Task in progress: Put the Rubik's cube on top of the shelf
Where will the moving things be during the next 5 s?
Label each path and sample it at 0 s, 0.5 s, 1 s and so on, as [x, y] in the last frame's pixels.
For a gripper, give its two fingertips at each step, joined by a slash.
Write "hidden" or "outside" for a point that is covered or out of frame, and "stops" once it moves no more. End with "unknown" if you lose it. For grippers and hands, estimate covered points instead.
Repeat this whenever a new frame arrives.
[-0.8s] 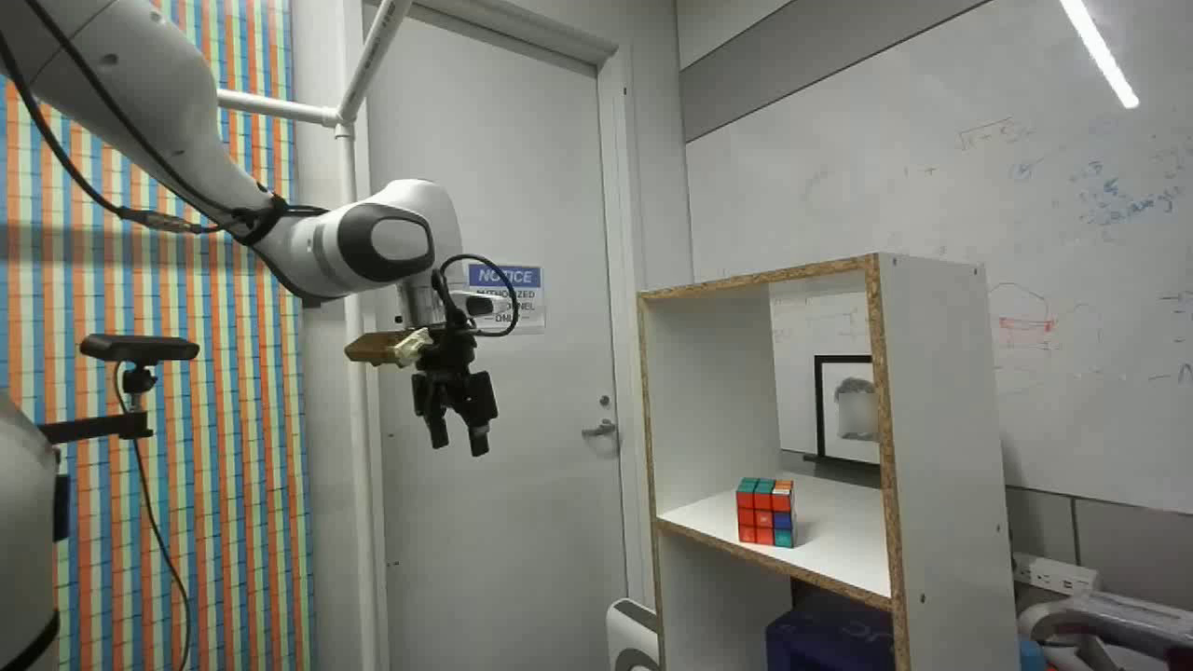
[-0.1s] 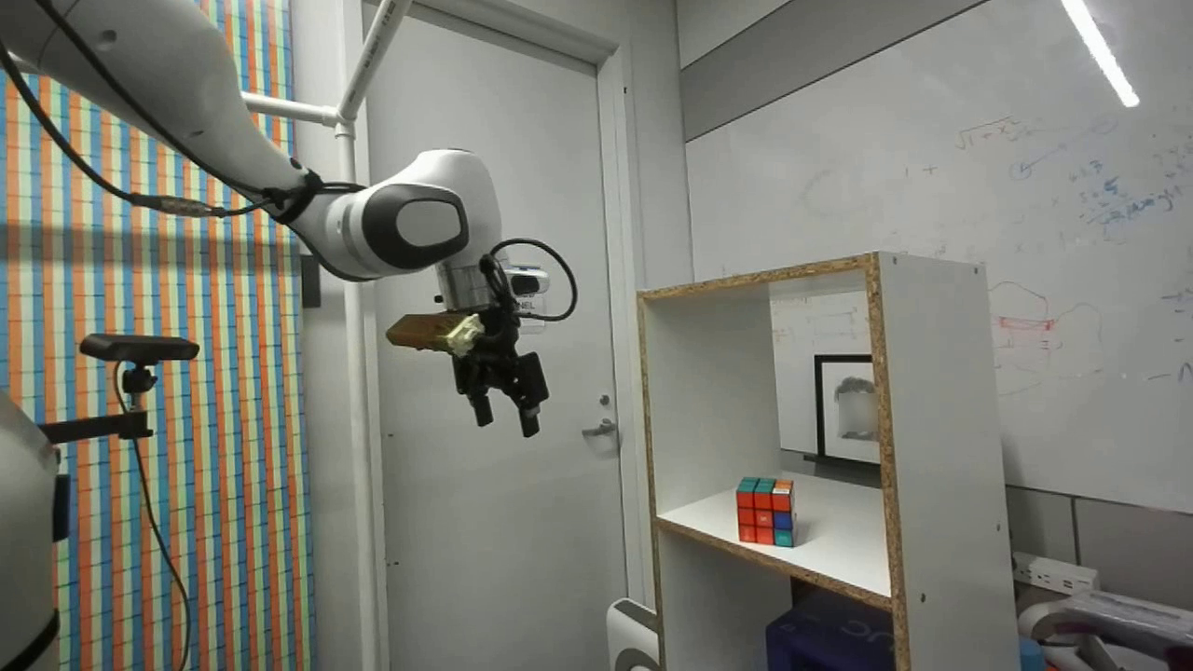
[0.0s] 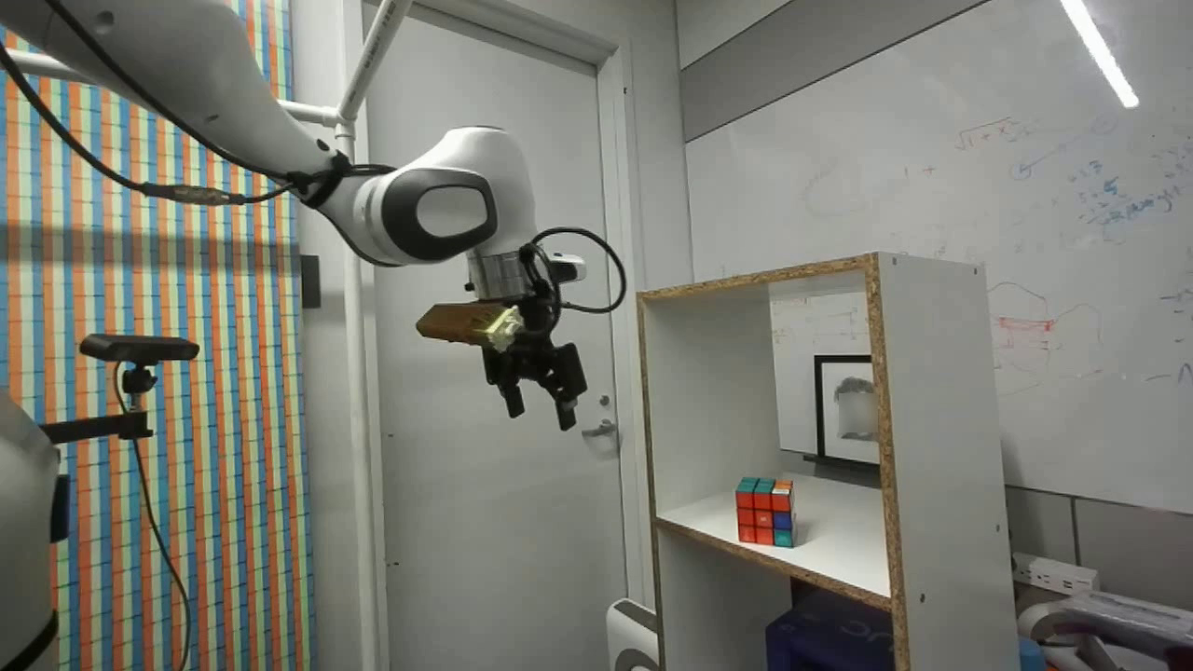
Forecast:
Rubik's cube: [766, 513] [766, 513] [766, 513] [770, 511] [773, 511] [760, 502] [742, 447] [721, 352] [700, 258] [715, 228] [754, 242]
gripper: [568, 426]/[520, 416] [664, 464]/[596, 452] [743, 495]/[671, 492] [791, 508]/[719, 508] [815, 507]/[743, 508] [800, 513]/[752, 510] [746, 485]/[704, 479] [727, 462]/[689, 453] [694, 272]/[670, 271] [771, 226]/[748, 227] [803, 238]/[773, 242]

